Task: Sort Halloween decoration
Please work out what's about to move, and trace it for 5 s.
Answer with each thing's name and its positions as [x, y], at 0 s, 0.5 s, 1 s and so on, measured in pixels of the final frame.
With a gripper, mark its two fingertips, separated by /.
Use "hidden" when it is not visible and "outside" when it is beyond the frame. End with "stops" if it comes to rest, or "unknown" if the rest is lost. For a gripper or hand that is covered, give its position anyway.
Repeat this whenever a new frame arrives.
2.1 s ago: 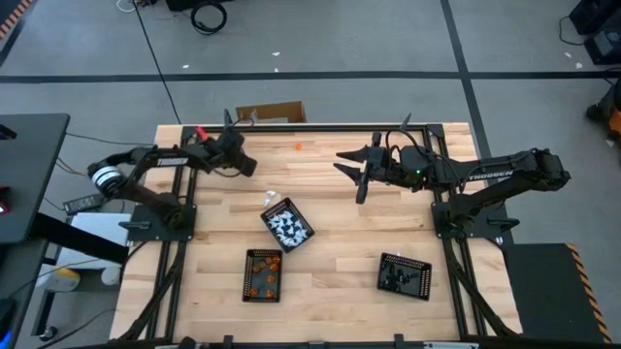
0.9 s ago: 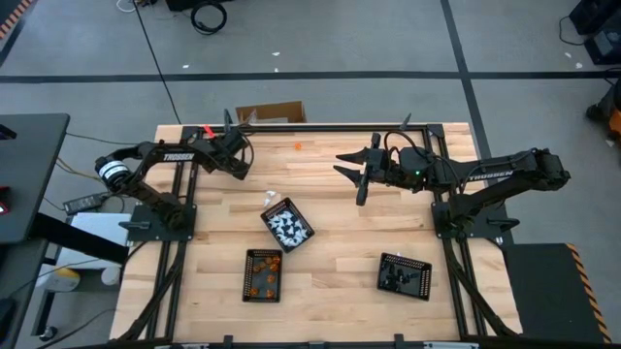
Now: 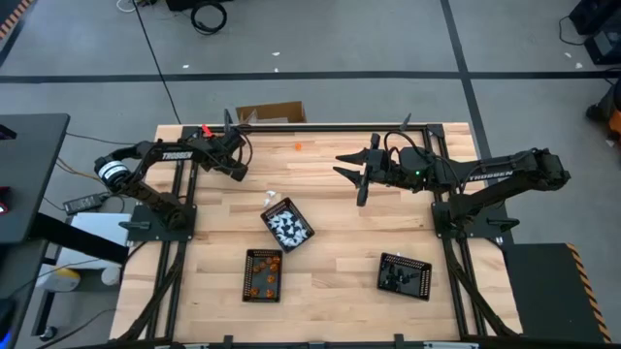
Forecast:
robot's left gripper: [222, 163]/[227, 166] [225, 164]/[225, 164] [230, 162]/[230, 162] [268, 204]/[268, 204] [276, 212]/[277, 221] [243, 180]/[248, 189] [206, 161]/[214, 165] [207, 163]/[216, 167] [210, 166]/[216, 171] [202, 168]/[204, 176] [200, 163]/[200, 175]

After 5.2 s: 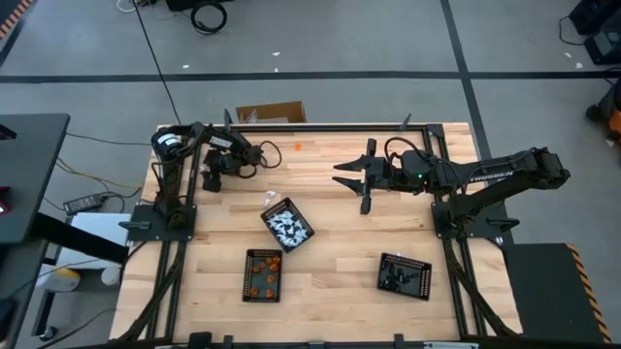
small white ghost: [205, 168] [203, 168] hidden hidden hidden [278, 195] stops
robot's left gripper: [204, 165]/[202, 175] [205, 171]/[205, 171] [207, 167]/[207, 167] [231, 155]/[231, 155] [273, 211]/[273, 211] [279, 218]/[279, 218] [266, 212]/[266, 212] [263, 200]/[263, 200] stops
robot's right gripper: [332, 178]/[333, 168] [332, 178]/[333, 168] [332, 178]/[333, 168] [333, 177]/[334, 167] [341, 166]/[344, 157] [336, 167]/[339, 159] [358, 211]/[361, 206] [385, 248]/[397, 240] [393, 256]/[407, 249] [393, 263]/[409, 257] [396, 268]/[409, 264]

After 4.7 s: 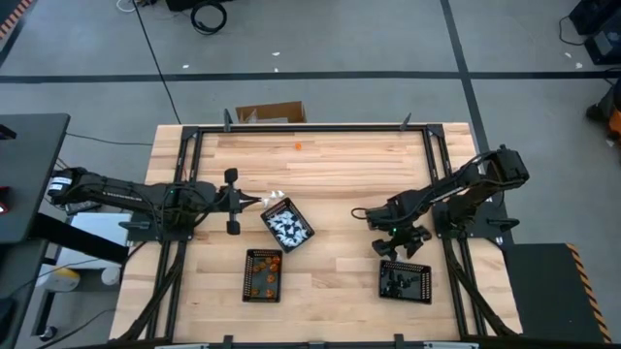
small white ghost: [400, 255] [403, 255] hidden [337, 221] hidden hidden hidden hidden hidden hidden hidden
robot's right gripper: [393, 264]/[408, 259] [398, 267]/[407, 264] [396, 258]/[398, 257] [364, 233]/[365, 232] [326, 217]/[332, 206] [322, 223]/[329, 211] [328, 223]/[332, 217] [329, 219]/[330, 217] [313, 219]/[313, 219] [317, 228]/[321, 218] [306, 232]/[310, 217]

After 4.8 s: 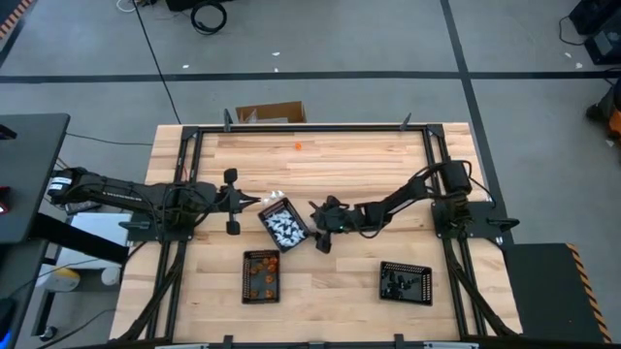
robot's left gripper: [261, 200]/[261, 200] [260, 201]/[260, 201] [260, 198]/[260, 198] [260, 194]/[260, 194] [256, 188]/[258, 194] stops
robot's right gripper: [307, 234]/[311, 217] [308, 229]/[310, 219] [312, 223]/[313, 218] [312, 215]/[313, 209] [283, 227]/[283, 218] [286, 195]/[290, 182] [303, 153]/[310, 146] [297, 150]/[303, 142] [293, 145]/[299, 137] [293, 145]/[301, 135] [290, 154]/[299, 144]

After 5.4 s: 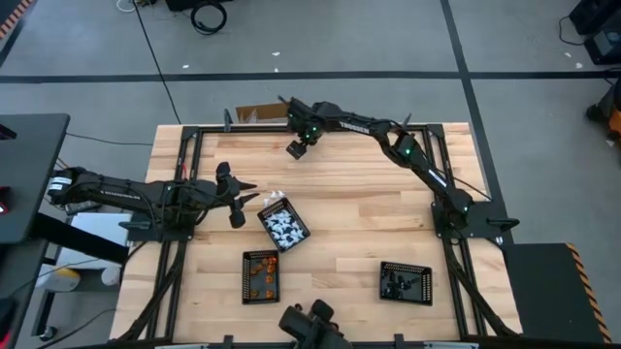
robot's left gripper: [257, 186]/[259, 194] [252, 174]/[256, 181] [251, 161]/[255, 166] [242, 158]/[251, 164] [242, 163]/[249, 168] [243, 164]/[248, 168] [248, 162]/[252, 166] [265, 169]/[268, 174] [269, 169]/[274, 177] [270, 173]/[276, 181] [269, 176]/[272, 180]
robot's right gripper: [295, 154]/[304, 145] [298, 153]/[304, 140] [304, 169]/[310, 156] [310, 168]/[317, 156] [310, 168]/[316, 156] [310, 168]/[317, 156] [313, 169]/[320, 156] [330, 164]/[338, 152] stops

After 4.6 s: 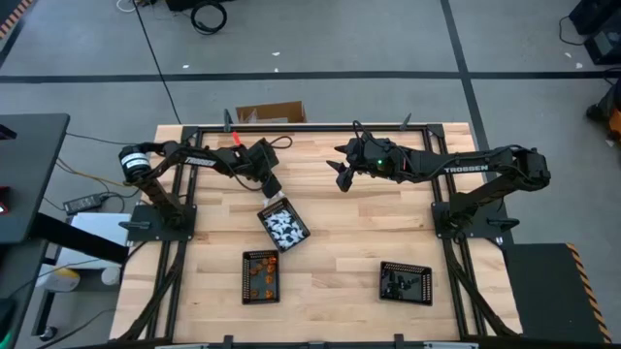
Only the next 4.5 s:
robot's left gripper: [270, 173]/[276, 181] [270, 175]/[272, 180] [270, 172]/[272, 176] [265, 193]/[266, 198] [267, 252]/[264, 258] [267, 258]/[263, 270] [265, 231]/[261, 243] [252, 134]/[255, 146] [256, 162]/[260, 162] [259, 181]/[268, 181]
robot's right gripper: [327, 161]/[335, 148] [327, 161]/[335, 148] [327, 161]/[335, 149] [329, 161]/[337, 148] [329, 159]/[337, 147] [328, 161]/[335, 148] [343, 157]/[351, 144] [336, 132]/[343, 126] [306, 137]/[311, 131] [323, 150]/[330, 143]

